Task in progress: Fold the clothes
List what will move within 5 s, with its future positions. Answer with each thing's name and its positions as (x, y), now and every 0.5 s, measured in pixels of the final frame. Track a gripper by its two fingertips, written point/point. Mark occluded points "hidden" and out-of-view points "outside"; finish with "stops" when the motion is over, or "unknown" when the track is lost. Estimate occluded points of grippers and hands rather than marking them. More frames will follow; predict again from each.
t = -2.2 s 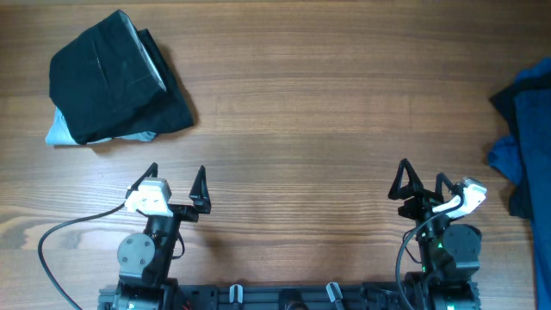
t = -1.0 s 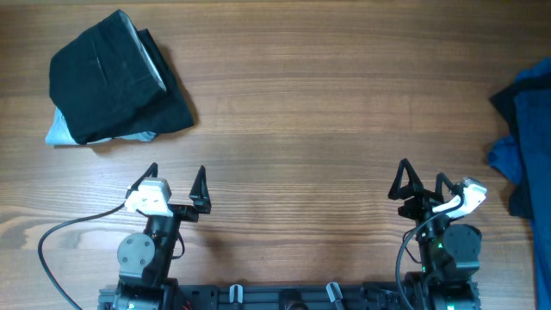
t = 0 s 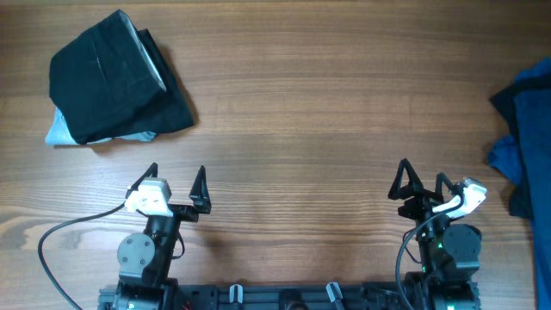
dark blue shorts: (539, 164) (539, 164) (539, 164) (539, 164) (539, 164) hidden hidden hidden (540, 165) (513, 165) (443, 157)
robot's left gripper: (158, 164)/(202, 167) (158, 164)/(202, 167) (158, 164)/(202, 167) (158, 164)/(202, 167) (158, 164)/(202, 167) (165, 163)/(207, 168) (159, 130)/(205, 125) (168, 130)/(212, 123) (168, 130)/(213, 124) (172, 131)/(215, 124) (163, 139)/(209, 134)
robot's right gripper: (404, 161)/(439, 174) (404, 161)/(439, 174) (404, 161)/(439, 174) (404, 161)/(439, 174) (409, 159)/(434, 176) (368, 171)/(401, 162) (379, 141)/(419, 155) (484, 73)/(518, 98) (520, 91)/(545, 117) (538, 105)/(538, 105) (412, 59)/(412, 59)

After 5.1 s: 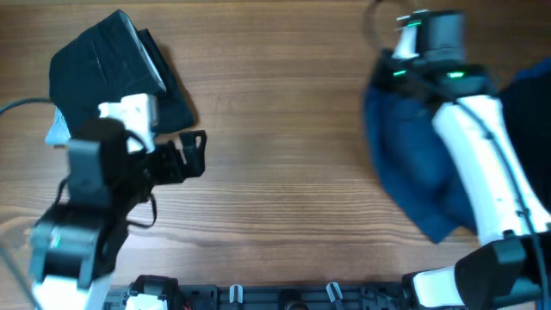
dark blue shorts: (429, 155) (353, 161) (345, 151) (326, 130) (314, 119) stops
robot's left gripper: (156, 139)/(203, 135) (155, 150)/(198, 148) (200, 143)/(209, 142) (190, 142)/(218, 142) (186, 142)/(223, 142) (185, 137)/(224, 138) stops
robot's right gripper: (368, 72)/(368, 73) (311, 96)/(329, 95) (339, 108)/(339, 108) (261, 69)/(262, 69) (378, 24)/(392, 30) (384, 143)/(410, 160) (399, 88)/(399, 88) (378, 142)/(404, 162) (409, 138)/(409, 138) (375, 158)/(386, 167) (385, 153)/(403, 165)

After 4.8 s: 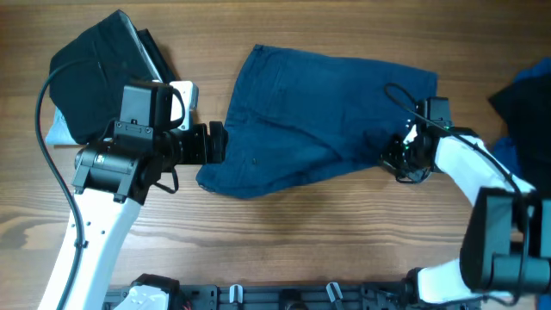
dark blue shorts: (314, 119) (314, 119) (310, 122) (315, 124) (315, 124) (311, 123) (307, 122) (307, 122) (310, 124) (319, 133) (332, 139)
robot's left gripper: (183, 136)/(226, 136) (184, 134)/(226, 135) (184, 134)/(227, 135) (185, 135)/(227, 135) (186, 140)/(228, 140) (186, 138)/(228, 139) (186, 131)/(230, 132) (186, 131)/(230, 132) (186, 131)/(230, 132) (184, 136)/(228, 136) (202, 184)/(238, 180)
robot's right gripper: (385, 165)/(385, 165) (382, 150)/(403, 166) (411, 120)/(412, 120) (369, 88)/(380, 94) (379, 156)/(400, 172) (392, 167)/(393, 167) (385, 72)/(385, 72) (383, 105)/(398, 114) (376, 158)/(386, 164) (420, 166)/(420, 166) (437, 187)/(438, 188)

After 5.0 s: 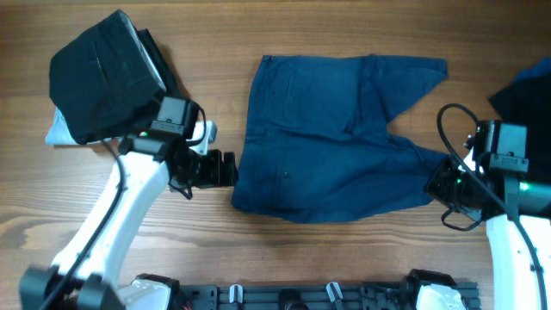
dark blue shorts: (332, 139) (332, 139) (318, 140) (314, 146) (325, 144) (313, 141) (312, 142) (304, 147) (296, 153) stops
robot's left gripper: (200, 181)/(237, 177) (241, 211)/(247, 210) (216, 206)/(216, 206) (200, 184)/(201, 184) (211, 145)/(211, 145) (170, 146)/(207, 133) (202, 166)/(233, 154) (240, 168)/(240, 167) (215, 117)/(217, 117) (302, 136)/(323, 140) (236, 127)/(278, 128)
robot's right gripper: (438, 188)/(438, 188) (436, 184)/(437, 184) (441, 184)/(441, 184) (468, 159)/(468, 159) (448, 105)/(449, 105) (404, 102)/(425, 115) (366, 145)/(384, 152) (359, 158)/(370, 162) (374, 143)/(385, 148) (374, 143)/(385, 148) (354, 135)/(366, 137)

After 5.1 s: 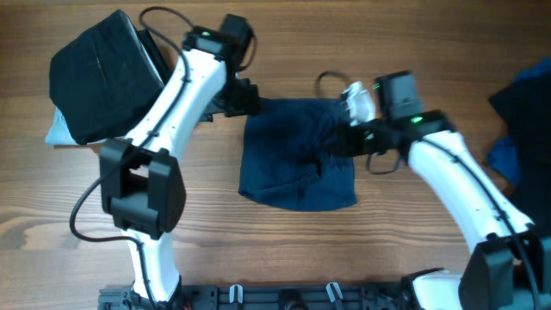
dark blue shorts: (298, 154) (302, 153) (213, 112) (123, 70) (103, 77) (98, 89) (94, 90) stops
robot's left gripper: (217, 119)/(253, 115) (233, 141)/(261, 135) (279, 150)/(280, 150) (123, 56)/(124, 55) (56, 121)/(76, 91) (64, 109)/(83, 86) (73, 114)/(109, 85) (137, 133)/(197, 138) stops
robot's right gripper: (323, 142)/(332, 141) (322, 173)/(322, 173) (324, 174)/(324, 174) (363, 145)/(367, 146) (366, 155)/(368, 155) (365, 154)/(368, 154) (361, 128)/(372, 129) (372, 118)/(422, 109) (378, 100)/(427, 102) (404, 157)/(453, 157) (389, 158)/(431, 159)

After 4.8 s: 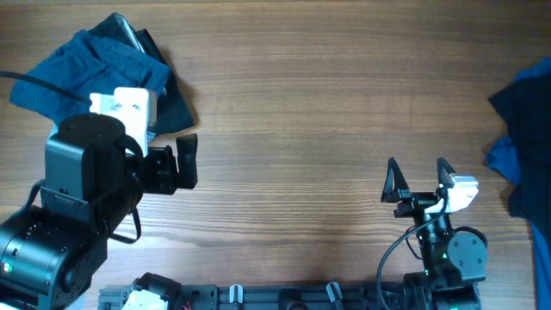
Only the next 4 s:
robot's left gripper: (135, 133)/(195, 139) (135, 133)/(195, 139) (135, 127)/(196, 132) (134, 127)/(187, 131) (147, 161)/(194, 166) (158, 163)/(202, 168) stops

